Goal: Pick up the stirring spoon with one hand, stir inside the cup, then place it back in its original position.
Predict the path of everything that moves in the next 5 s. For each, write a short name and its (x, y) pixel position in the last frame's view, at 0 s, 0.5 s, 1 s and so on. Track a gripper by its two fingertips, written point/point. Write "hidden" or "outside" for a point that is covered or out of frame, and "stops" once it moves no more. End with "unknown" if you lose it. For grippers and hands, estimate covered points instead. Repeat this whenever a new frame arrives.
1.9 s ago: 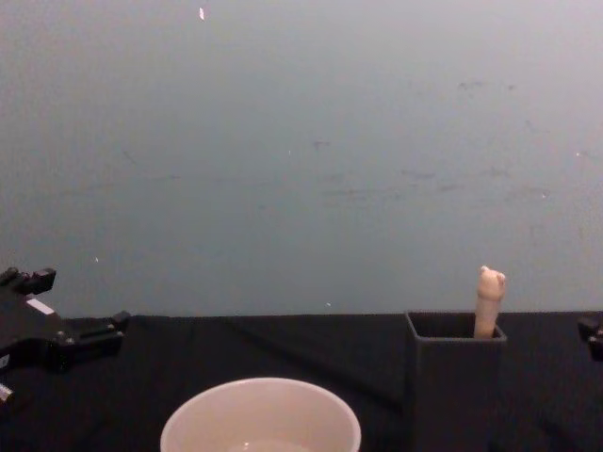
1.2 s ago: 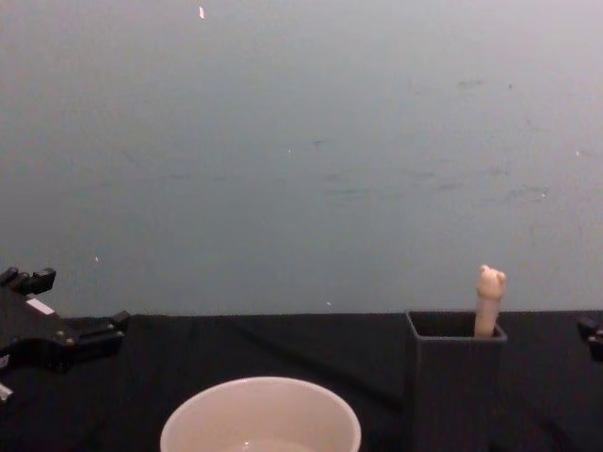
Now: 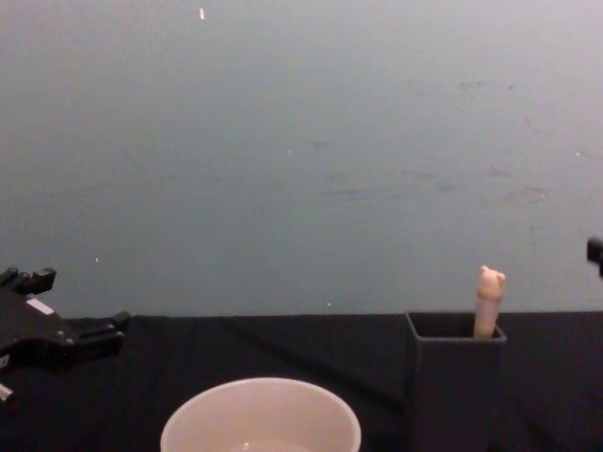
metal spoon with beige bear handle: (480, 360) (480, 360) (480, 360) (480, 360) (480, 360) (480, 360) (480, 360) (480, 360) (481, 360) (481, 358) (481, 345)
robot's right gripper: (597, 252)/outside (572, 202)/outside (510, 287)/(572, 250) (468, 310)/(531, 277) (450, 310)/(514, 281) (446, 306)/(510, 278) (446, 306)/(510, 278) (454, 300)/(499, 281) (472, 294)/(487, 288) (473, 294)/(487, 288) (476, 278)/(490, 273)

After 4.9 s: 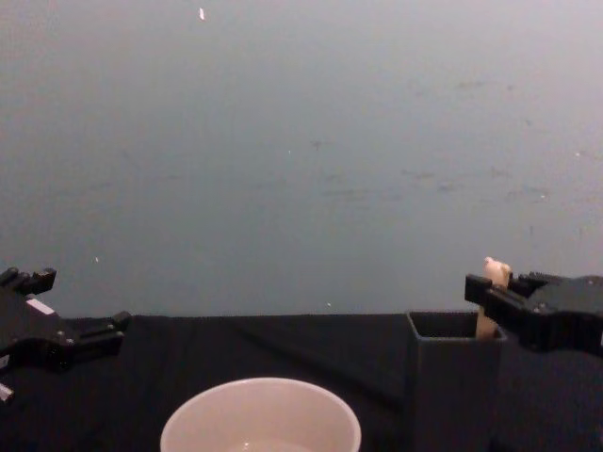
metal spoon with beige bear handle: (481, 352) (483, 318) (485, 277) (486, 213) (453, 194) (396, 243) (351, 301) (331, 341) (322, 377) (299, 393) (265, 396)
robot's right gripper: (475, 284)/(489, 279) (484, 244)/(497, 241) (495, 191)/(508, 190) (512, 122)/(524, 124) (477, 99)/(488, 104) (408, 146)/(420, 149) (358, 200)/(370, 200) (326, 248)/(339, 244) (314, 292)/(327, 285) (288, 319)/(301, 311) (235, 332)/(249, 323)

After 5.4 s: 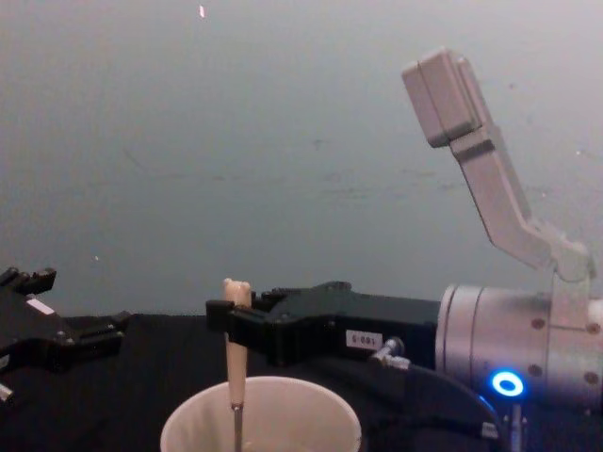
metal spoon with beige bear handle: (237, 398) (279, 389) (315, 390) (304, 410) (265, 408) (281, 395) (297, 382) (296, 390) (284, 412) (263, 400) (252, 383)
robot's right gripper: (218, 312)/(233, 305) (261, 295)/(274, 288) (306, 308)/(319, 301) (301, 327)/(314, 318) (250, 314)/(264, 306) (247, 292)/(260, 286) (282, 292)/(295, 286) (299, 317)/(311, 309) (285, 336)/(298, 327) (261, 318)/(274, 310) (248, 309)/(262, 302)

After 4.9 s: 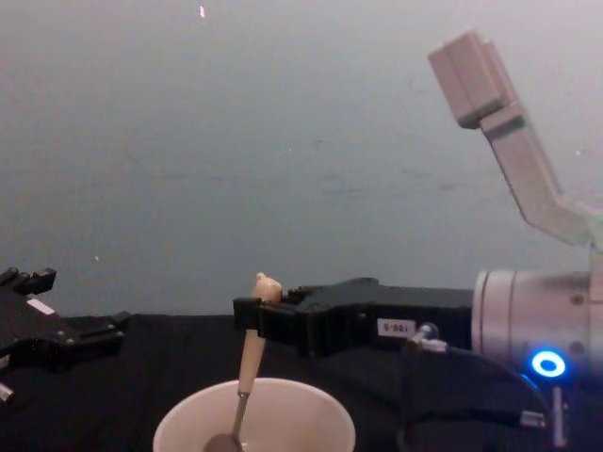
metal spoon with beige bear handle: (245, 385) (278, 373) (299, 399) (307, 370) (312, 327) (317, 284) (365, 251) (423, 222) (481, 192) (499, 208) (499, 235)
robot's right gripper: (245, 311)/(259, 304) (276, 300)/(289, 294) (304, 316)/(316, 309) (283, 304)/(296, 297) (282, 263)/(295, 258) (316, 208)/(329, 205) (381, 149)/(392, 149) (453, 117)/(464, 118) (504, 112)/(514, 113) (522, 129)/(532, 129) (517, 161)/(527, 160)

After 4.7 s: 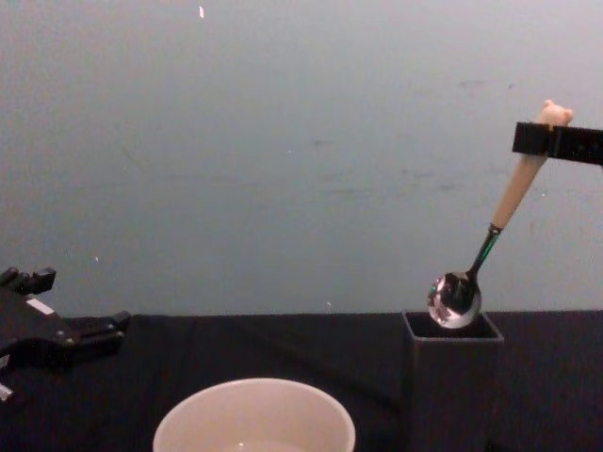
metal spoon with beige bear handle: (502, 216) (497, 248) (490, 289) (486, 328) (487, 351) (490, 354) (489, 354) (486, 355) (472, 358) stops
black square utensil holder: (450, 389) (451, 391) (454, 394) (458, 398) (461, 399) (462, 394) (462, 394) (459, 393) (450, 389) stops
robot's right gripper: (522, 139)/(532, 139) (513, 174)/(523, 173) (503, 208)/(513, 206) (489, 263)/(499, 259) (488, 284)/(498, 279) (491, 285)/(501, 280) (491, 284)/(501, 280) (489, 284)/(501, 279) (475, 289)/(509, 274) (470, 292)/(518, 271) (537, 181)/outside

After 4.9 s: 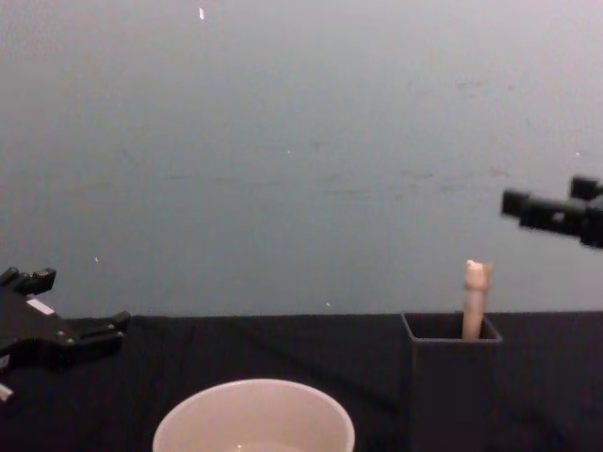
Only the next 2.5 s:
robot's right gripper: (520, 192)/(590, 177) (585, 274)/outside (595, 357)/outside stops

